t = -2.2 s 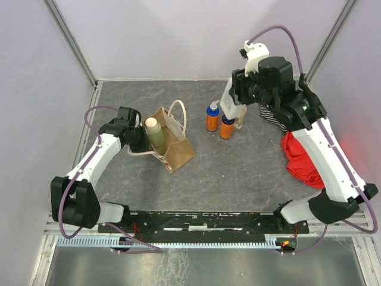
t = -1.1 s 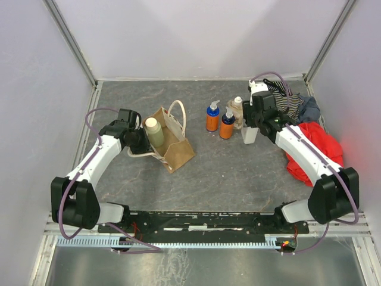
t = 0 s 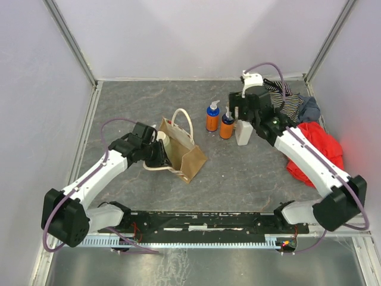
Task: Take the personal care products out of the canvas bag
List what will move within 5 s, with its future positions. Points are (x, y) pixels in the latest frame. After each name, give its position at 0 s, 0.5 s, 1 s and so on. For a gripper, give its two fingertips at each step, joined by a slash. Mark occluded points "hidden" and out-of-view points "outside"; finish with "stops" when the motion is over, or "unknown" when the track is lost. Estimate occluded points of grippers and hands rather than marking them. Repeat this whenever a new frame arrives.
pale green bottle: (164, 145) (163, 145) (161, 148) (158, 152) (156, 154) (156, 154) (156, 154) (156, 154) (154, 154) (157, 153) (169, 153)
brown canvas bag: (181, 151) (180, 153) (176, 157) (171, 162) (168, 166) (167, 166) (167, 166) (167, 166) (164, 167) (166, 166) (169, 165)
robot's left gripper: (167, 166)/(172, 165) (155, 166)/(166, 162) (155, 155)/(165, 150) (146, 152)/(162, 143) (149, 147)/(152, 145) (130, 146)/(144, 137) (124, 147)/(139, 137) (122, 144)/(137, 133) (125, 149)/(138, 138) (142, 144)/(143, 143) (144, 144)/(144, 143)
robot's right gripper: (230, 109)/(249, 106) (169, 130)/(184, 117) (163, 146)/(177, 135) (170, 143)/(184, 131) (169, 145)/(183, 133) (149, 160)/(161, 145) (148, 162)/(161, 148) (147, 153)/(160, 141) (147, 148)/(155, 141) (152, 148)/(160, 141) (164, 148)/(171, 140)

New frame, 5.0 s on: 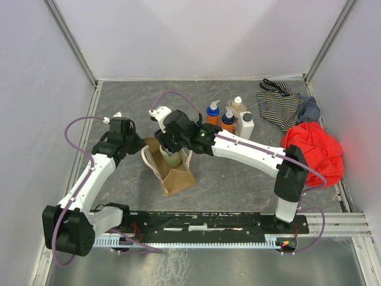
pale green bottle: (170, 153) (168, 142) (165, 122) (179, 108) (203, 112) (216, 134) (217, 137) stops
brown canvas bag: (169, 165) (174, 159) (174, 152) (169, 149) (162, 151) (165, 152) (174, 154) (183, 155) stops
robot's left gripper: (144, 144)/(145, 143) (145, 145)/(146, 145) (145, 146)/(146, 145) (137, 145)/(139, 144) (129, 144)/(131, 143) (136, 145)/(138, 144) (143, 151)/(146, 149) (158, 150)/(163, 147) (154, 145)/(164, 139) (142, 136)/(154, 130) (133, 127)/(150, 120)
robot's right gripper: (164, 147)/(172, 139) (160, 133)/(168, 124) (157, 115)/(166, 107) (173, 95)/(183, 88) (198, 96)/(208, 90) (210, 123)/(220, 117) (213, 125)/(223, 120) (212, 127)/(221, 123) (207, 125)/(222, 119) (211, 120)/(228, 114) (220, 115)/(242, 108)

